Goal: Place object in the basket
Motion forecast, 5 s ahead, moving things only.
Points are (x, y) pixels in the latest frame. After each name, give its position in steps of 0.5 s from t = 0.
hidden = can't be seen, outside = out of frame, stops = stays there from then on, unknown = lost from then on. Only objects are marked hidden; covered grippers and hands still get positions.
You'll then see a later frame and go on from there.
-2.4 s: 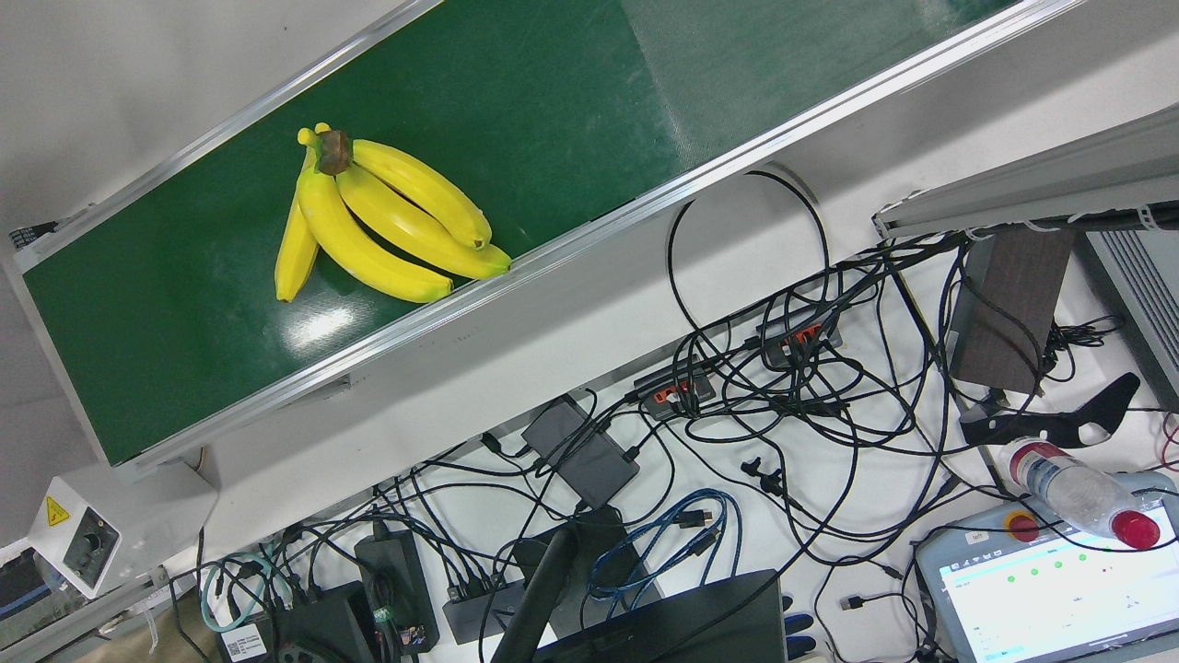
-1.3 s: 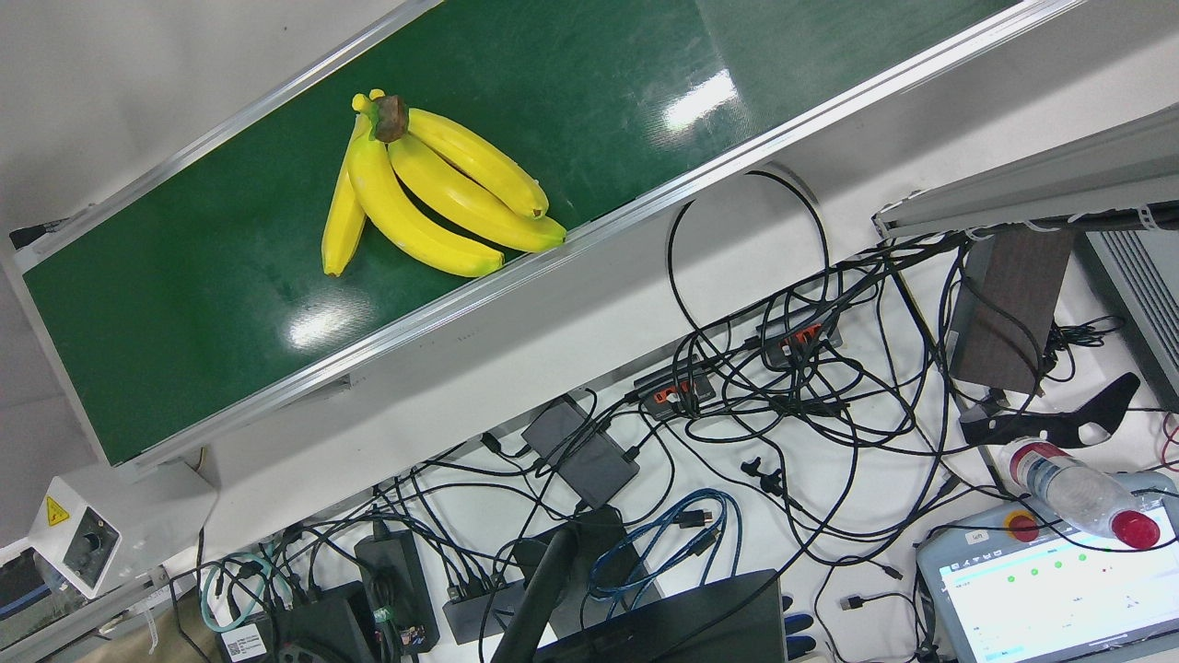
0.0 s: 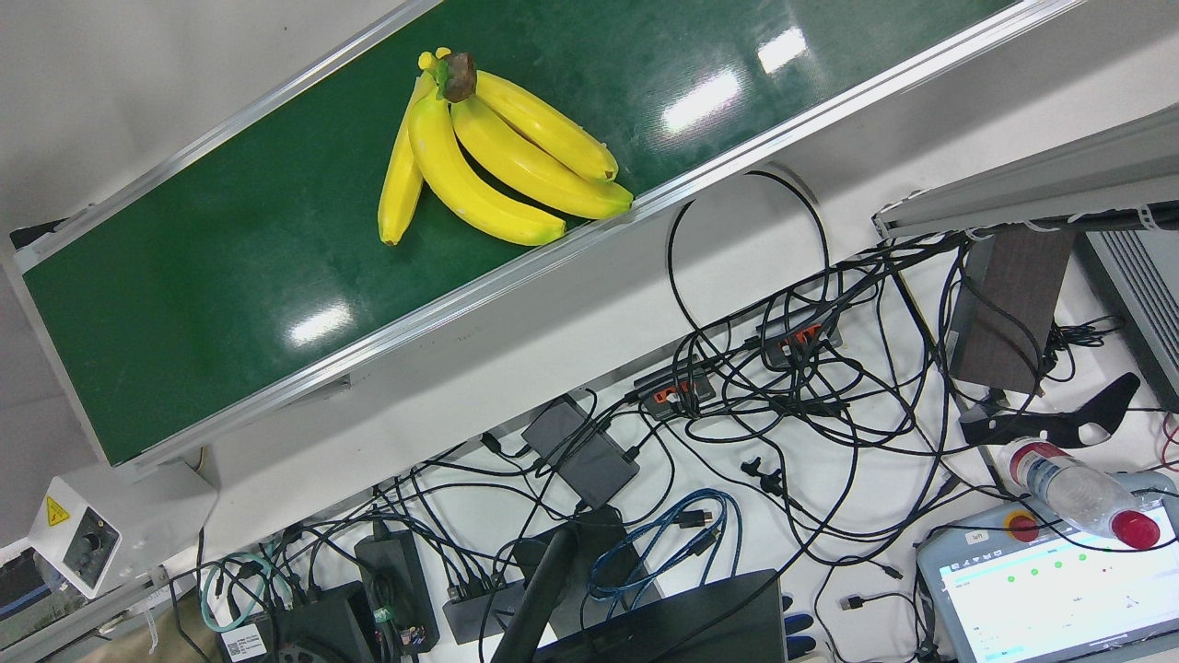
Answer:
bunch of yellow bananas: (496, 153) (520, 140) (545, 125) (572, 108) (599, 93) (627, 77) (654, 62) (682, 46) (711, 31) (741, 17) (770, 4)

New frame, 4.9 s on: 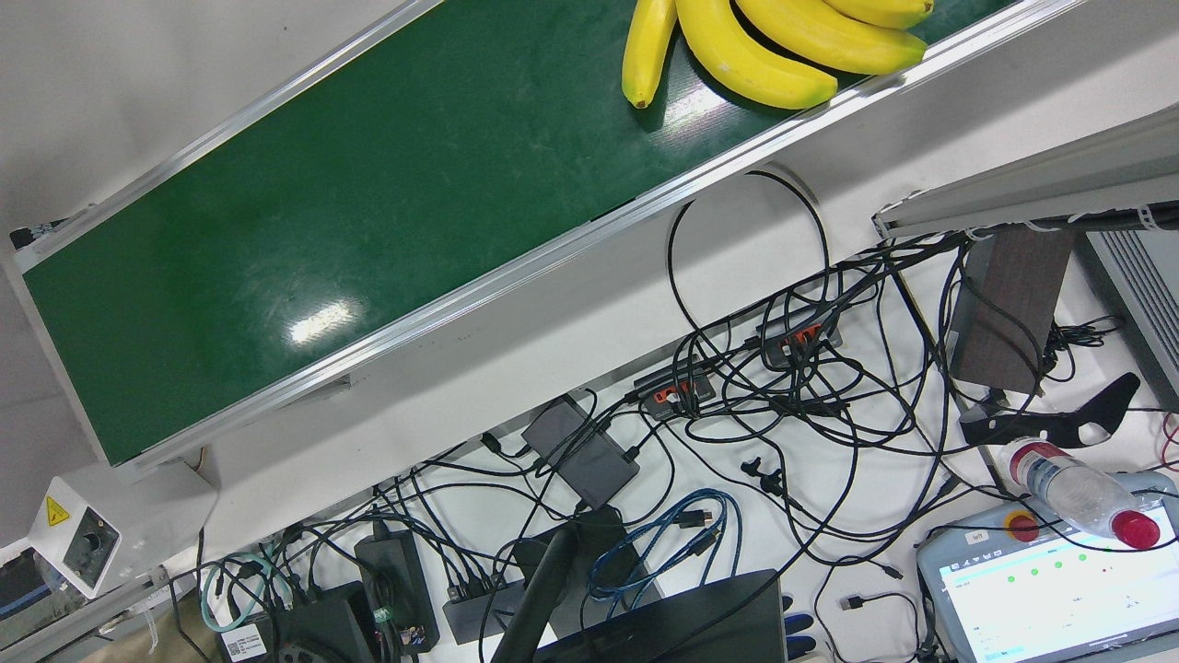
bunch of yellow bananas: (766, 4) (800, 4) (832, 4) (861, 4) (890, 4) (919, 4) (943, 4) hidden hidden hidden hidden

